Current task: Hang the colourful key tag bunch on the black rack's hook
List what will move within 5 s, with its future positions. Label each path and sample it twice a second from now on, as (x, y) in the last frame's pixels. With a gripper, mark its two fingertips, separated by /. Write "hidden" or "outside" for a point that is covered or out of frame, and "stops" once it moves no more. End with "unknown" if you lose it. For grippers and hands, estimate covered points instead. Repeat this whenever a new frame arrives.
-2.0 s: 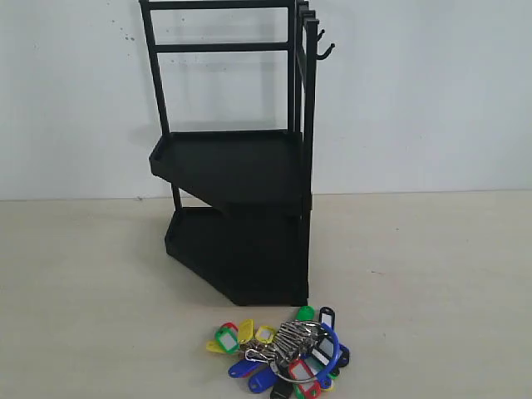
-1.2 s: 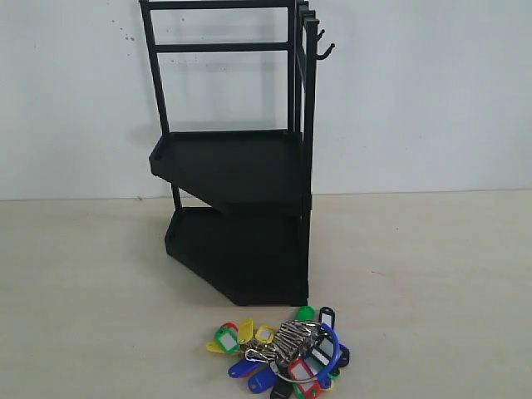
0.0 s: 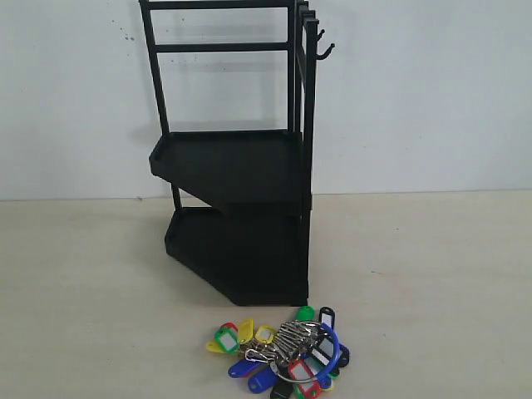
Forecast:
colourful key tag bunch: (283, 352) (283, 352) (283, 352) (283, 352) (283, 352) (283, 352) (283, 352) (285, 353) (327, 347) (372, 278) (377, 296)
robot's right gripper: outside outside (468, 392)/(469, 392) (348, 362)/(350, 363) (315, 334)/(351, 347) (312, 339)/(347, 352) (303, 347)/(335, 359) (316, 342)/(318, 342) (351, 306)/(353, 306) (388, 236)/(390, 236) (398, 252)/(401, 252)

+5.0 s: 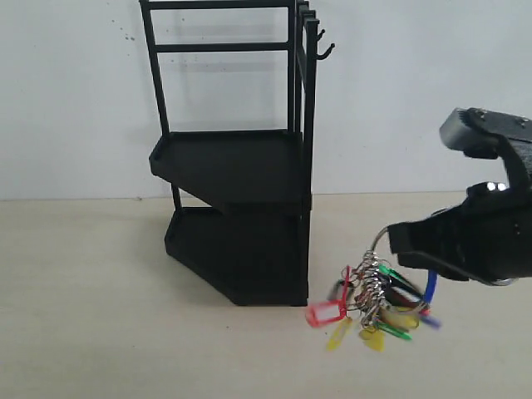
colourful key tag bunch: (377, 296) (372, 243) (367, 190) (362, 136) (344, 99) (322, 100) (323, 101) (322, 113) (320, 124) (319, 131) (319, 131)
robot's right gripper: (398, 252)/(401, 252) (417, 241)/(419, 241) (409, 164)/(411, 164) (376, 87)/(379, 88) (357, 44)/(359, 44) (327, 44)/(329, 44) (330, 48)/(332, 48) (321, 46)/(339, 46) (343, 61)/(374, 58) (391, 122)/(426, 117) (471, 212)/(513, 207)

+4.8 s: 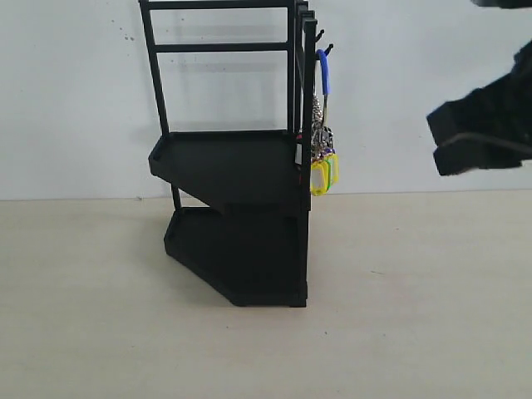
robot's right gripper: (437, 162)/(477, 157) (517, 304)/(519, 304) (527, 360)/(528, 360) (530, 372)/(530, 372) outside outside outside outside stops

